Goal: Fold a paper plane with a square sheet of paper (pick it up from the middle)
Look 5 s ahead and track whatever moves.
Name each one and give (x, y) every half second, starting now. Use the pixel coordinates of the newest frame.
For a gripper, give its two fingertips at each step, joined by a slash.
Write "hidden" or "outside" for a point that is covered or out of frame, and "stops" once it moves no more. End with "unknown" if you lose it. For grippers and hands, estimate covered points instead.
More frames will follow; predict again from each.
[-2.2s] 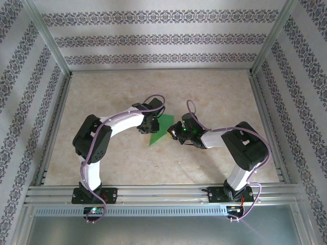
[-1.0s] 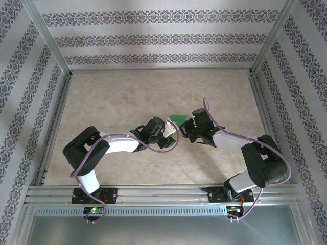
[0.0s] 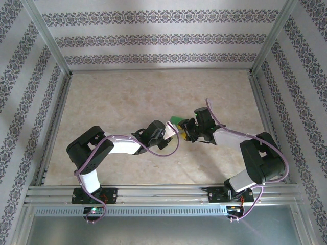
green folded paper: (173, 127) (171, 127) (171, 127) (168, 127) (166, 127) (165, 127) (163, 127) (162, 127) stops
robot's left gripper: (169, 134)/(171, 136) (169, 135)/(171, 136) (168, 135)/(170, 136) (166, 133)/(168, 133) (166, 132)/(167, 132) (164, 132)/(165, 132) stops
robot's right gripper: (178, 127)/(181, 134) (177, 124)/(182, 132) (183, 121)/(191, 127) (176, 125)/(184, 129) (171, 123)/(179, 127) (170, 124)/(178, 127) (169, 124)/(178, 127) (166, 120)/(175, 122) (166, 122)/(175, 123) stops

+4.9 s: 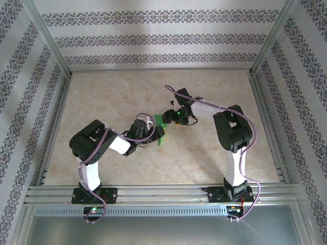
green folded paper: (160, 127) (161, 126) (163, 125) (165, 125) (169, 127) (171, 127) (171, 127) (171, 127) (171, 127) (173, 128) (175, 128)
robot's left gripper: (162, 132)/(165, 131) (162, 133)/(164, 132) (162, 130)/(164, 130) (162, 130)/(163, 131) (164, 132)/(165, 134) (165, 132)/(166, 134) (158, 134)/(162, 139) (159, 133)/(162, 136) (160, 133)/(162, 136) (162, 136)/(162, 136) (166, 138)/(166, 138)
robot's right gripper: (165, 123)/(175, 124) (165, 123)/(175, 124) (174, 119)/(185, 122) (180, 115)/(188, 123) (177, 115)/(182, 125) (171, 124)/(174, 129) (172, 126)/(173, 127) (172, 126)/(173, 127) (172, 125)/(172, 127) (173, 121)/(177, 130) (184, 117)/(191, 128)

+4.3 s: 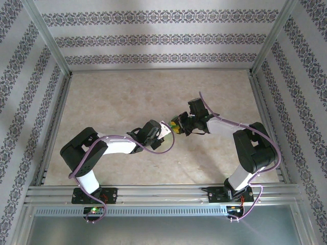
green folded paper: (172, 128) (174, 128) (176, 128) (179, 128) (178, 129) (177, 129) (176, 129) stops
robot's left gripper: (160, 135)/(161, 136) (165, 137)/(165, 137) (168, 138)/(168, 138) (173, 139)/(173, 139) (175, 141)/(175, 141) (173, 141)/(173, 141) (173, 140)/(174, 140) (173, 140)/(175, 140) (173, 140)/(175, 140) (170, 139)/(174, 138) (170, 137)/(174, 136)
robot's right gripper: (172, 124)/(173, 128) (180, 117)/(185, 129) (188, 121)/(195, 131) (187, 124)/(195, 131) (184, 128)/(192, 132) (181, 127)/(189, 131) (180, 127)/(190, 132) (179, 128)/(190, 132) stops

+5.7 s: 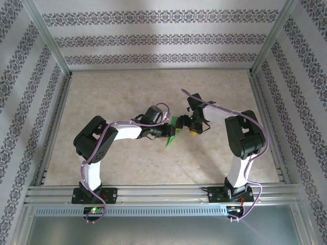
robot's right gripper: (178, 129)/(191, 133) (177, 129)/(191, 133) (176, 128)/(191, 132) (177, 128)/(190, 132) (177, 126)/(188, 129) (174, 123)/(176, 124) (173, 126)/(175, 127) (173, 126)/(175, 128) (173, 126)/(175, 127) (171, 128)/(174, 129) (171, 128)/(174, 129)

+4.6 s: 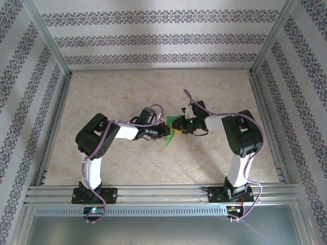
green folded paper: (171, 128) (171, 127) (171, 127) (171, 127) (171, 127) (171, 127) (174, 129) (182, 133) stops
robot's left gripper: (170, 134)/(171, 134) (166, 136)/(169, 135) (165, 137)/(168, 136) (166, 136)/(168, 136) (167, 137)/(170, 136) (169, 137)/(169, 137) (166, 137)/(166, 137) (169, 141)/(169, 141) stops
robot's right gripper: (171, 128)/(173, 129) (171, 128)/(174, 130) (171, 128)/(174, 130) (171, 128)/(174, 130) (170, 128)/(174, 130) (170, 127)/(174, 129) (178, 120)/(183, 122) (186, 119)/(192, 122) (190, 114)/(196, 117) (180, 130)/(184, 132) (176, 135)/(179, 136)

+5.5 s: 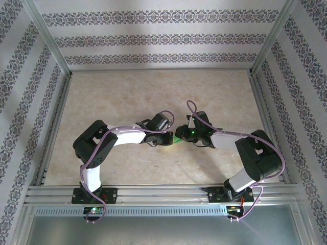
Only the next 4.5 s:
robot's right gripper: (175, 134)/(177, 135) (178, 134)/(180, 136) (178, 132)/(181, 133) (186, 132)/(193, 136) (182, 130)/(193, 134) (180, 134)/(192, 136) (182, 136)/(192, 137) (185, 135)/(194, 136) (187, 136)/(194, 136) (188, 127)/(195, 129)

